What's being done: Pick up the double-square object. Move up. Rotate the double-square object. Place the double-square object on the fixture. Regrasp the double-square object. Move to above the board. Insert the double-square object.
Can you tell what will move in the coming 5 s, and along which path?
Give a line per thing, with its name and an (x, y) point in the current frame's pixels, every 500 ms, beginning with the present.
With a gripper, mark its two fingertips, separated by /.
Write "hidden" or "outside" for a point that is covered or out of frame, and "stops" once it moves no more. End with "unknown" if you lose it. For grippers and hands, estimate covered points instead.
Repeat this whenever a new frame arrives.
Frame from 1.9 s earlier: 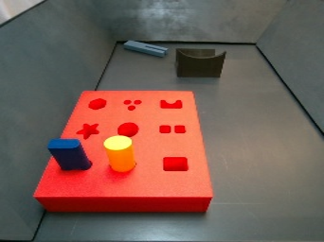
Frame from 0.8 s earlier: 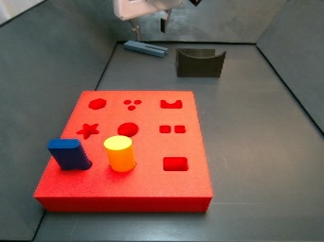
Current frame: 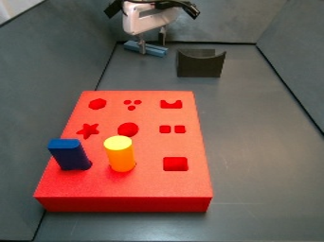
light blue double-square peg: (145, 48) (145, 48) (145, 48) (146, 49) (146, 47) (145, 37) (138, 28) (139, 27) (142, 28) (145, 28) (149, 28)
gripper: (161, 46)/(145, 53) (163, 49)/(147, 57) (158, 52)/(151, 55) (159, 52)/(152, 56) (159, 50)/(152, 53) (158, 38)/(151, 41) (151, 33)/(143, 35) (151, 32)/(140, 34) stops

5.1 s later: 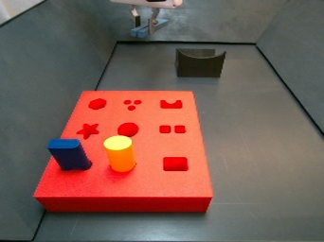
light blue double-square peg: (149, 28) (153, 28) (156, 29) (157, 30) (157, 32) (156, 34) (153, 35) (149, 36) (146, 40) (145, 48) (144, 55)
gripper: (152, 34)/(141, 32) (150, 34)/(142, 32) (148, 35)/(144, 31) (146, 35)/(146, 31) (144, 35)/(148, 31) (142, 35)/(150, 31) (141, 34)/(152, 32) (140, 33)/(152, 32) (140, 33)/(153, 33) (139, 42)/(152, 42) (140, 52)/(152, 52)

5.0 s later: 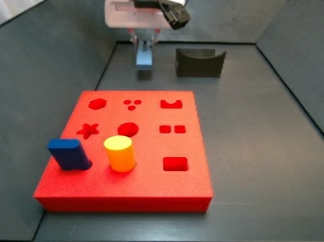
light blue double-square peg: (144, 55) (145, 62) (145, 65) stops
gripper: (140, 52)/(152, 52) (140, 58)/(152, 58) (141, 61)/(153, 61) (134, 54)/(160, 54) (133, 40)/(161, 40) (132, 34)/(160, 32) (133, 38)/(158, 33) (137, 40)/(155, 32) (141, 41)/(150, 31) (146, 41)/(146, 31) (151, 41)/(141, 31)

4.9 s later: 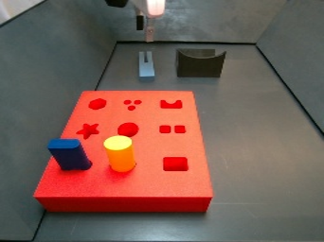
light blue double-square peg: (146, 66) (146, 66) (146, 66) (146, 66) (146, 66) (146, 66) (146, 66) (143, 66) (143, 54) (143, 39) (142, 23)
gripper: (150, 41)/(142, 31) (155, 40)/(138, 32) (158, 38)/(134, 33) (160, 37)/(132, 35) (160, 38)/(131, 37) (159, 50)/(132, 49) (159, 59)/(133, 58) (153, 62)/(141, 61) (153, 50)/(140, 50) (153, 37)/(141, 37) (153, 22)/(140, 21)

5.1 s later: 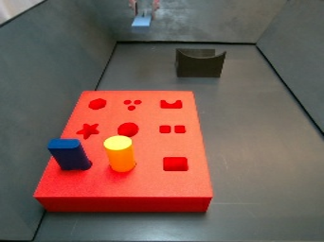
light blue double-square peg: (142, 20) (152, 9) (160, 1) hidden (195, 1) (199, 1) (204, 1) (203, 23) (202, 42) (202, 52) (202, 54)
gripper: (153, 18)/(139, 18) (153, 0)/(139, 0) outside outside (199, 1)/(183, 3) (203, 3)/(188, 3) (209, 7)/(195, 6) (206, 35)/(192, 35) (205, 56)/(193, 56) (214, 59)/(186, 59) (219, 40)/(189, 40)

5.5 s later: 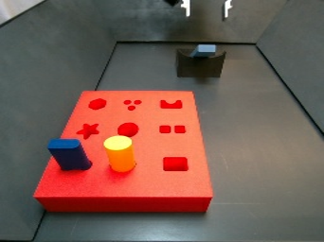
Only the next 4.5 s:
gripper: (224, 21)/(192, 21) outside outside outside outside outside outside outside (227, 22)/(192, 22) (222, 48)/(190, 48)

